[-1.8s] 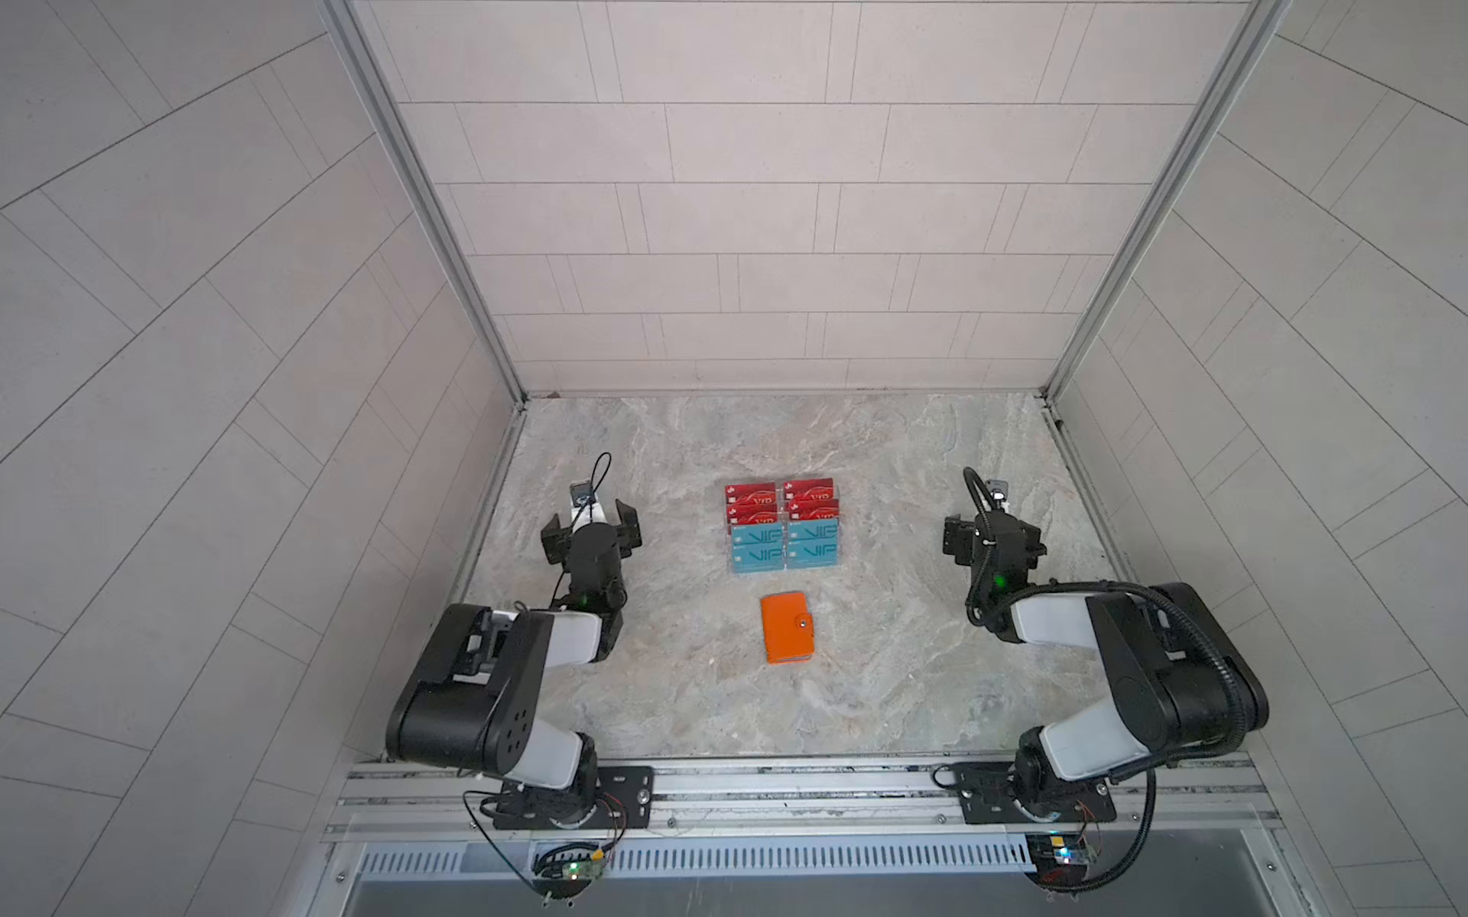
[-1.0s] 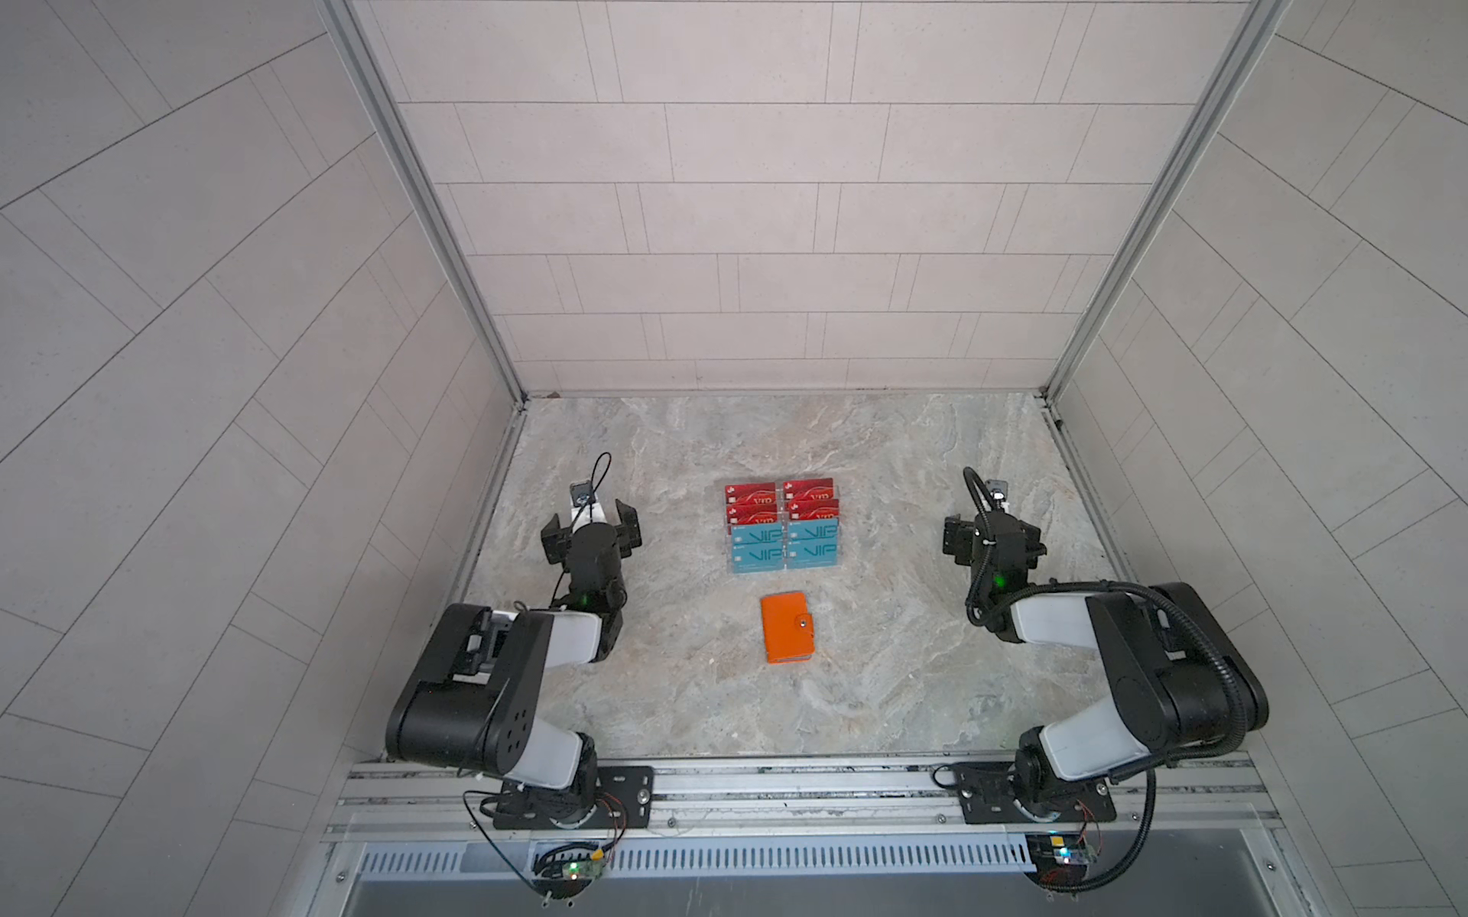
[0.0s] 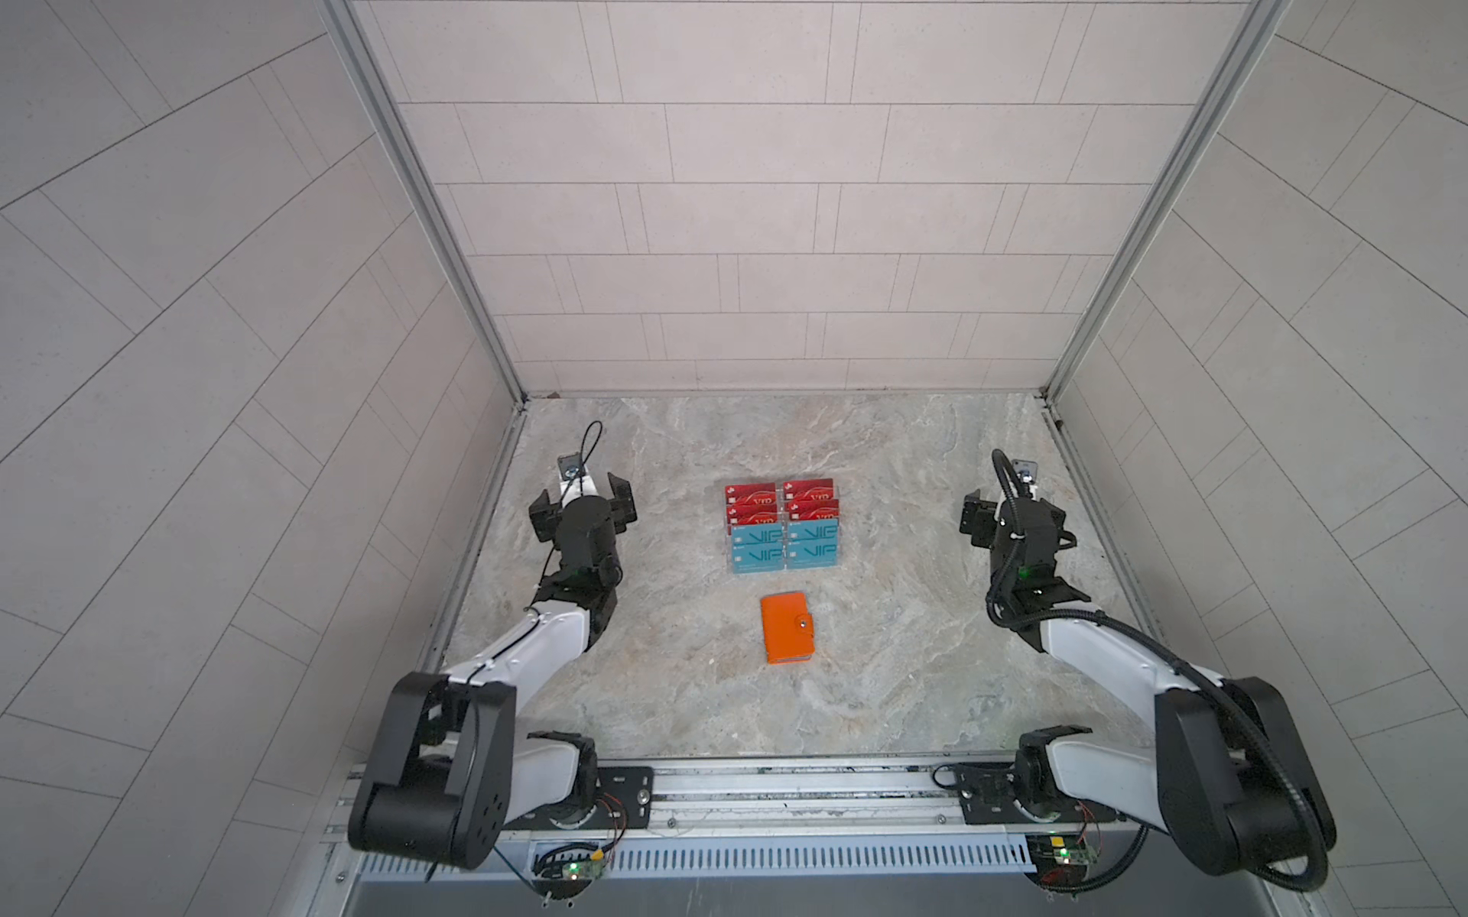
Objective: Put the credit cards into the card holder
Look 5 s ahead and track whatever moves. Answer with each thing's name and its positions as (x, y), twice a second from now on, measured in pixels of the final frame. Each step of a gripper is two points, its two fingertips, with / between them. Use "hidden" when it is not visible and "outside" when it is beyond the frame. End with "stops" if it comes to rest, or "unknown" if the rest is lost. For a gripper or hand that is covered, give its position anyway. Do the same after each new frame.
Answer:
left gripper: (544, 493)/(612, 475) (603, 486)/(672, 479) (678, 568)/(709, 538) (740, 633)/(740, 586) (748, 631)/(747, 593) (757, 630)/(754, 601) (768, 628)/(765, 611) (781, 624)/(782, 614) (788, 616)/(790, 609) stops
right gripper: (973, 495)/(1048, 504) (945, 486)/(1021, 493) (877, 583)/(909, 564) (822, 658)/(817, 619) (812, 645)/(806, 610) (804, 635)/(797, 604) (804, 635)/(797, 605) (808, 628)/(802, 601) stops

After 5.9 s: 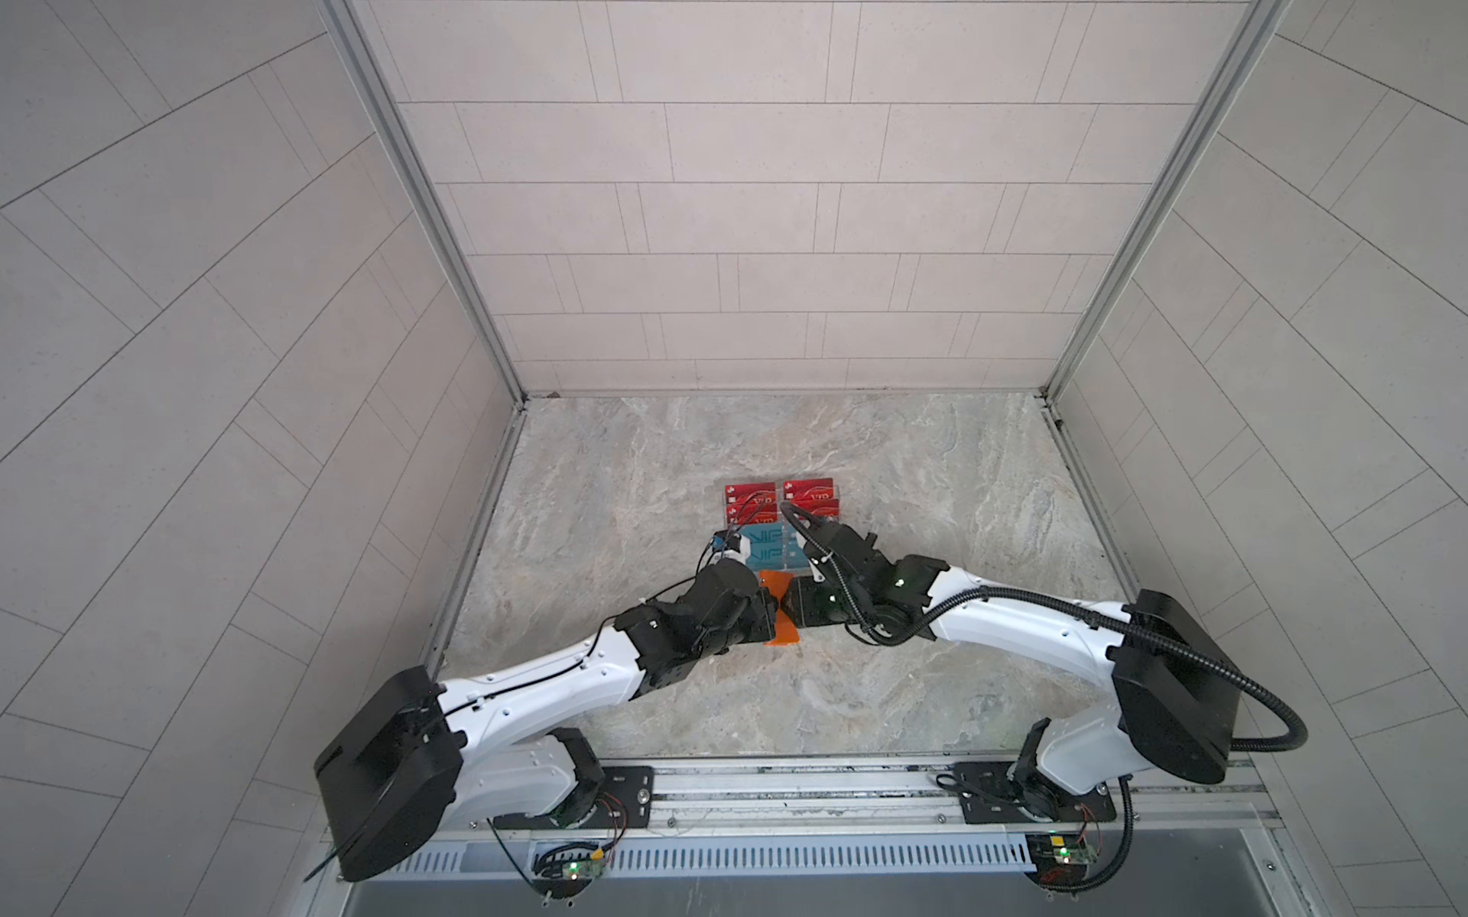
right gripper: (791, 617)/(787, 596) (788, 619)/(783, 598) (784, 621)/(779, 600) (784, 624)/(781, 602) (787, 626)/(784, 603) (790, 624)/(788, 603) (797, 619)/(796, 604) (805, 614)/(805, 605) (805, 601)/(805, 594) (817, 605)/(817, 598) (819, 605)/(819, 596)

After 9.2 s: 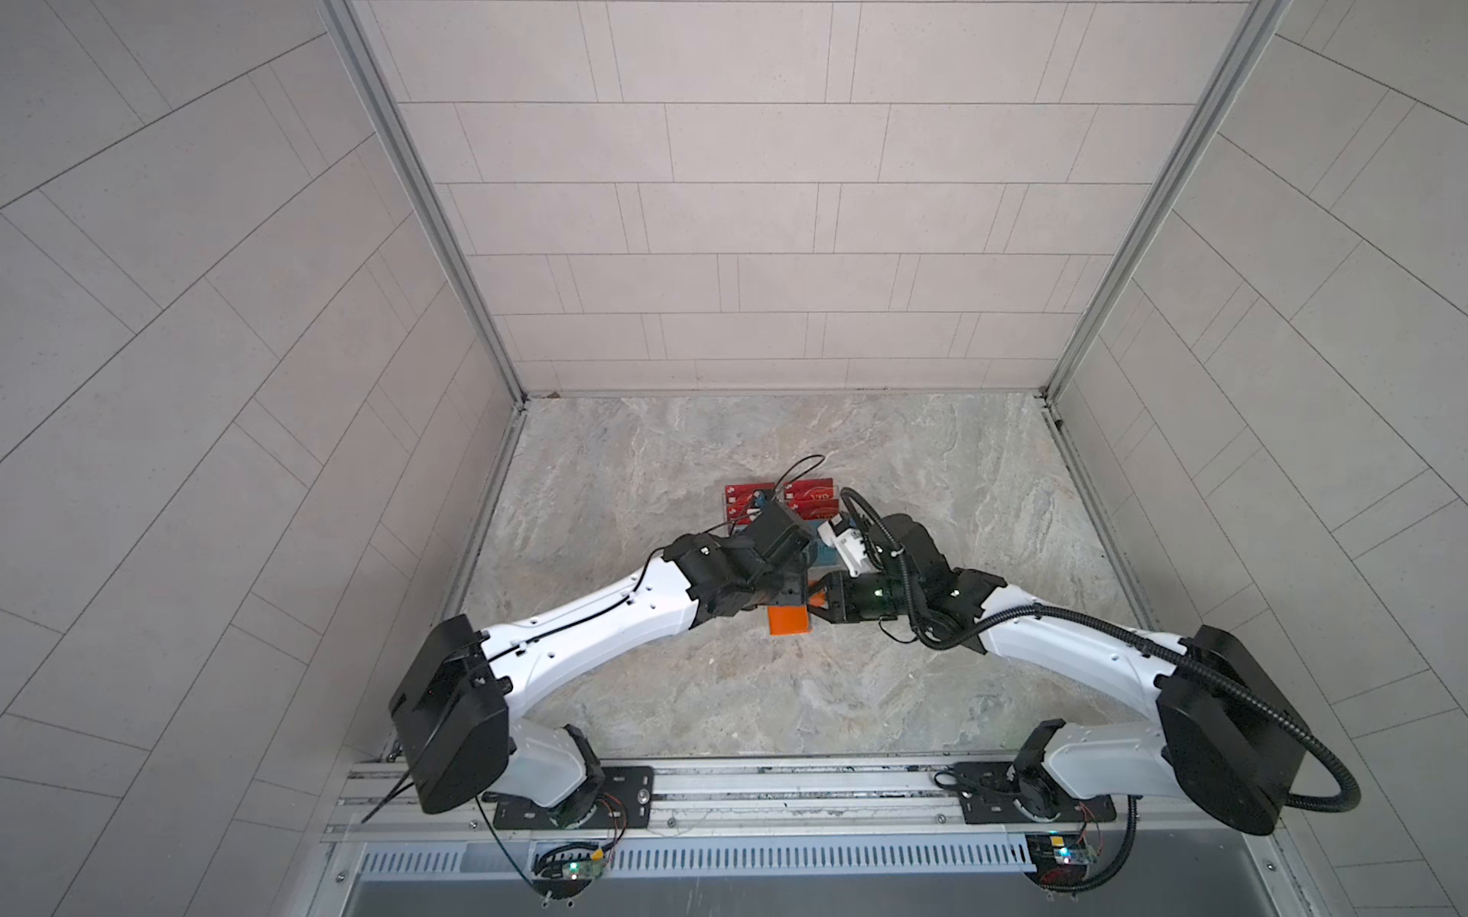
orange card holder: (789, 596) (796, 598) (796, 598) (787, 600) (790, 615) (793, 630) (796, 645) stops
left gripper: (803, 596)/(805, 582) (794, 594)/(797, 582) (789, 598)/(794, 584) (780, 615)/(789, 597) (778, 625)/(786, 607) (777, 634)/(783, 616) (775, 644)/(780, 625) (765, 640)/(770, 623) (755, 635)/(759, 620) (750, 630)/(755, 617) (776, 634)/(781, 625)
right gripper: (805, 608)/(810, 591) (805, 608)/(805, 598) (805, 605)/(805, 598) (805, 607)/(805, 600) (810, 612)/(810, 605) (815, 616)/(815, 610) (821, 621)/(821, 614) (814, 632)/(814, 625) (807, 643)/(805, 637) stops

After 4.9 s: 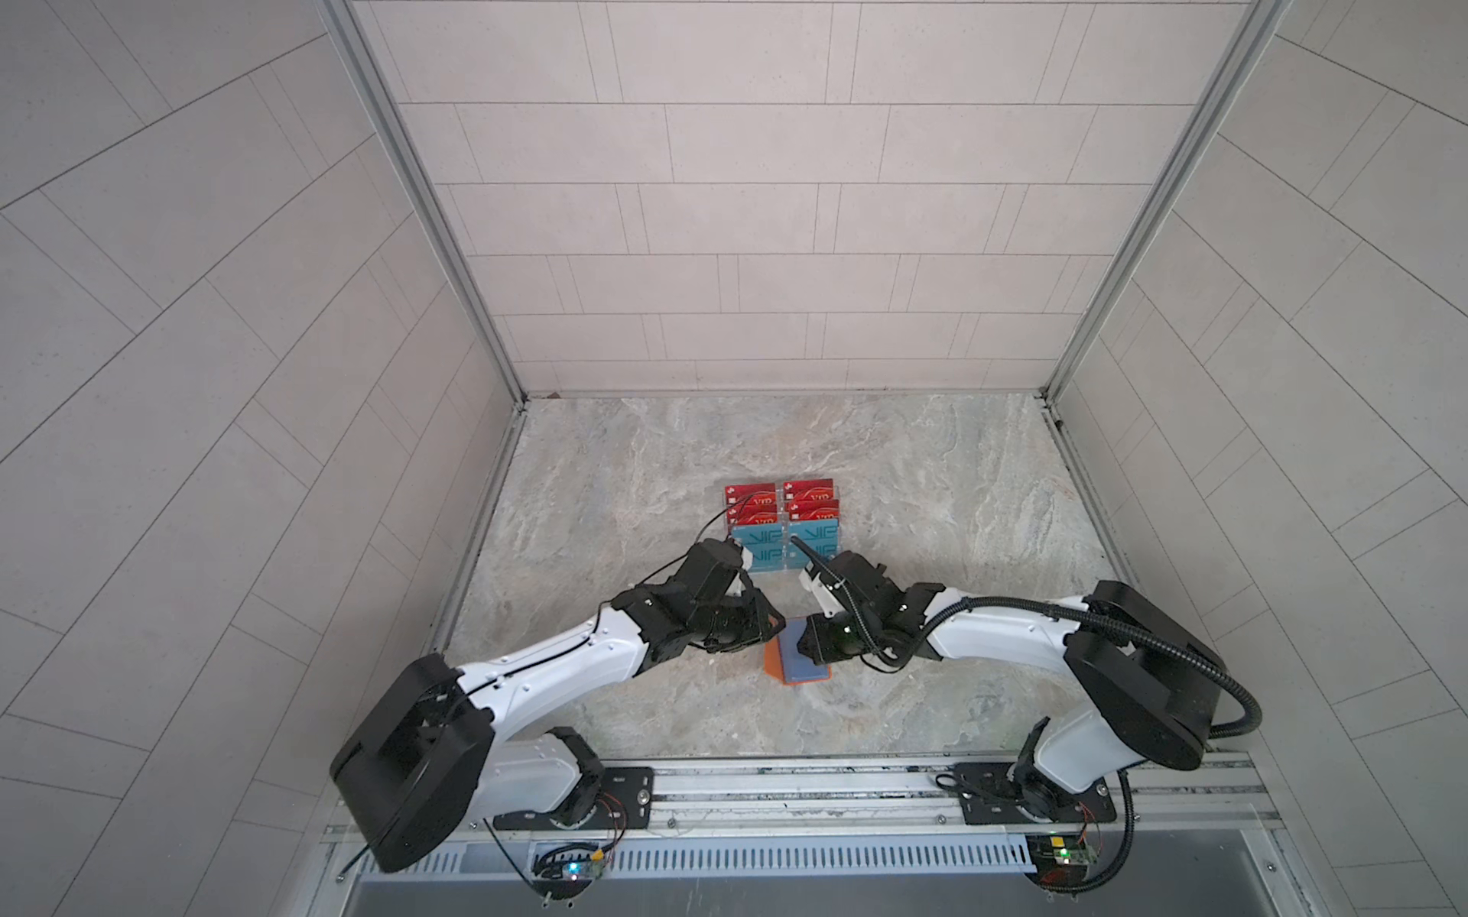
left gripper: (780, 630)/(784, 621) (752, 658)/(755, 649) (750, 665)/(752, 658) (752, 653)/(755, 646) (780, 628)/(784, 621) (771, 653)/(774, 644) (778, 656)/(781, 647) (798, 640)/(801, 631) stops

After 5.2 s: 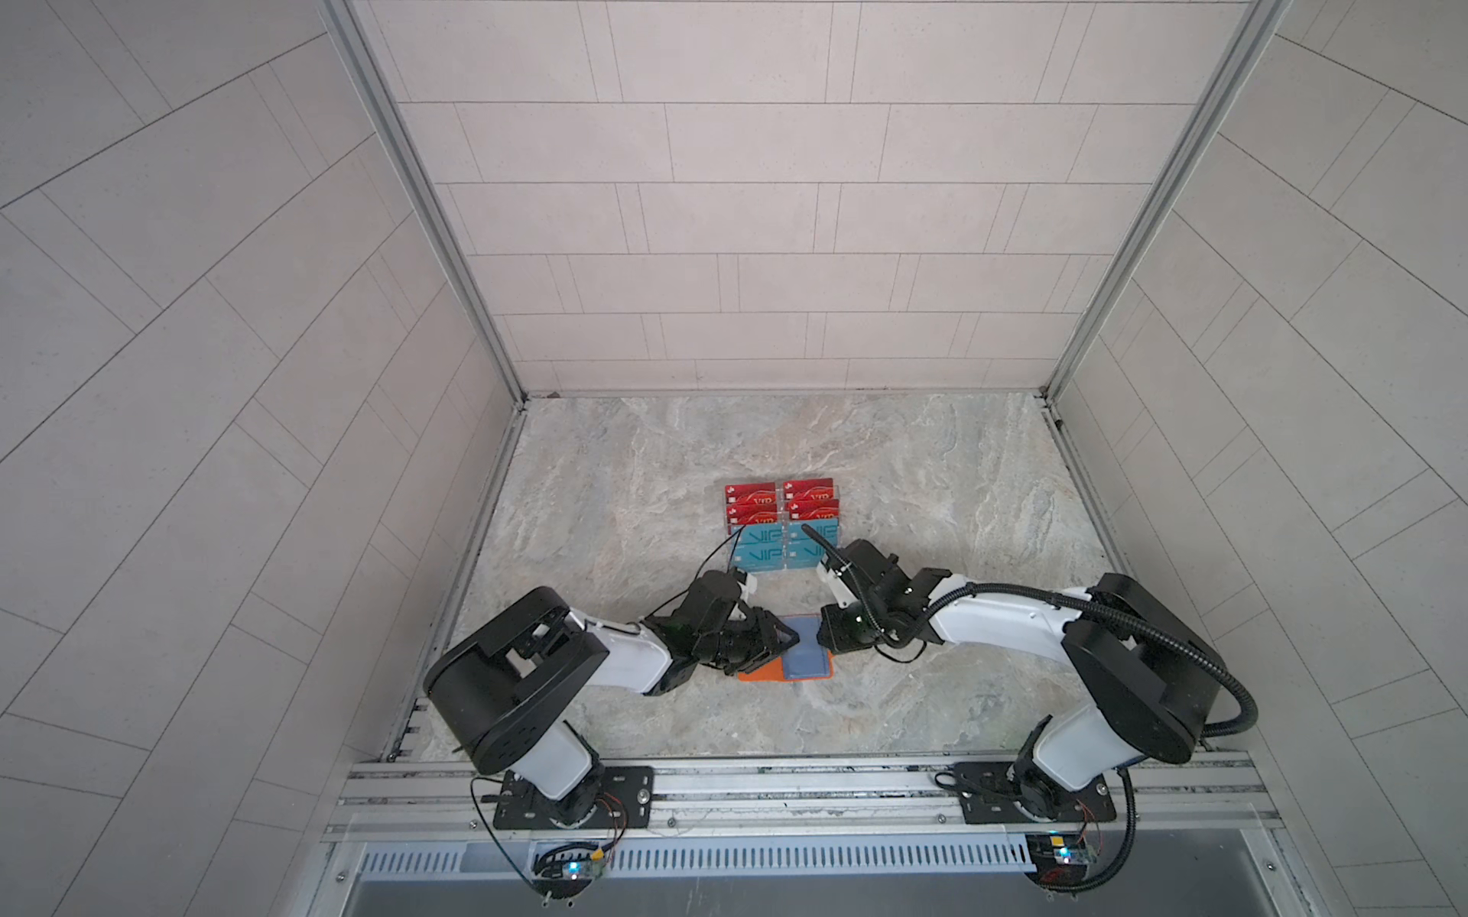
left gripper: (796, 642)/(798, 635) (796, 642)/(801, 635) (801, 640)/(805, 633) (798, 642)/(803, 635) (796, 644)/(801, 637) (796, 639)/(801, 634) (794, 643)/(799, 636) (795, 644)/(801, 635) (794, 644)/(801, 633) (782, 643)/(789, 631) (767, 638)/(774, 625)
right gripper: (821, 642)/(819, 635) (821, 642)/(819, 635) (821, 642)/(819, 635) (823, 637)/(821, 629) (825, 631)/(823, 623) (828, 634)/(825, 625) (823, 639)/(820, 628) (817, 643)/(814, 630) (811, 646)/(808, 633) (802, 646)/(797, 634) (785, 644)/(781, 637)

